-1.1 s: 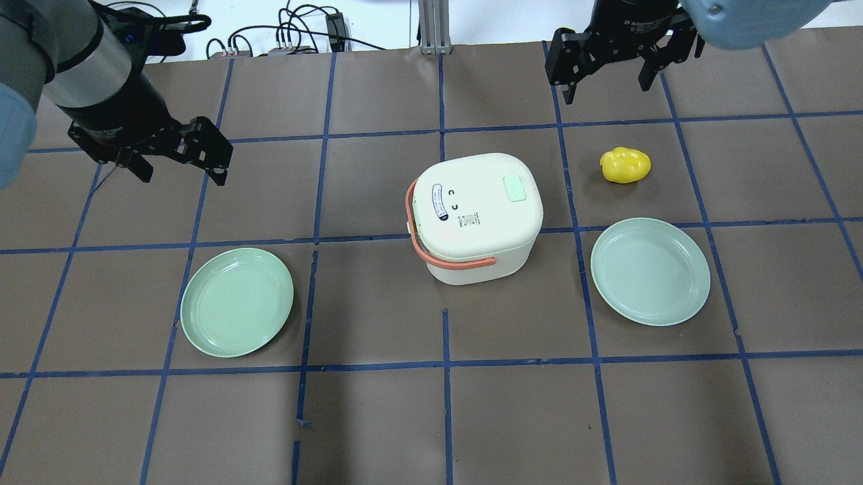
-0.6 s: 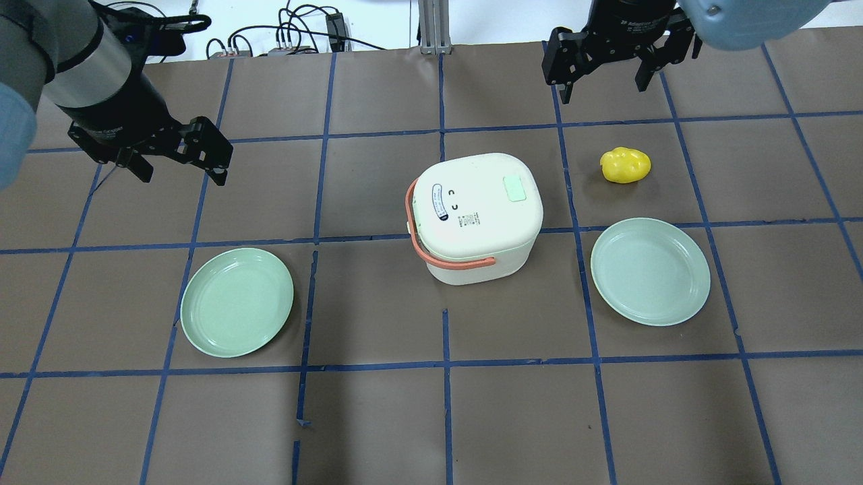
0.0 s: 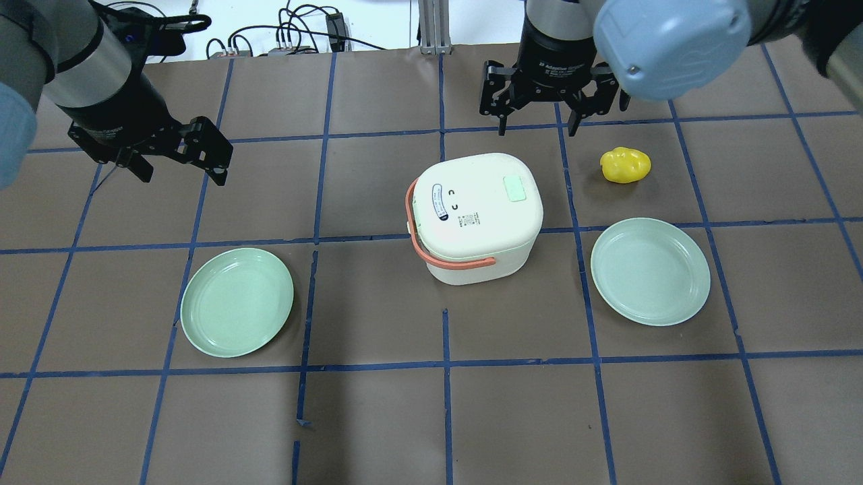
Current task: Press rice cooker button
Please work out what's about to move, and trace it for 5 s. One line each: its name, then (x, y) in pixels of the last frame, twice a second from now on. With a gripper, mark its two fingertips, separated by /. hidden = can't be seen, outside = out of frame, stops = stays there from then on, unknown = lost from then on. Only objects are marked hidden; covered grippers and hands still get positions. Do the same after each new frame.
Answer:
robot's right gripper: (504, 128)/(570, 130) (513, 161)/(533, 161) (520, 172)/(520, 172) (518, 179)/(519, 179) (515, 186)/(516, 186) (514, 189)/(514, 189) (515, 190)/(515, 190) (515, 189)/(515, 189) (513, 157)/(534, 156) (536, 100)/(607, 97) (544, 98)/(616, 94)

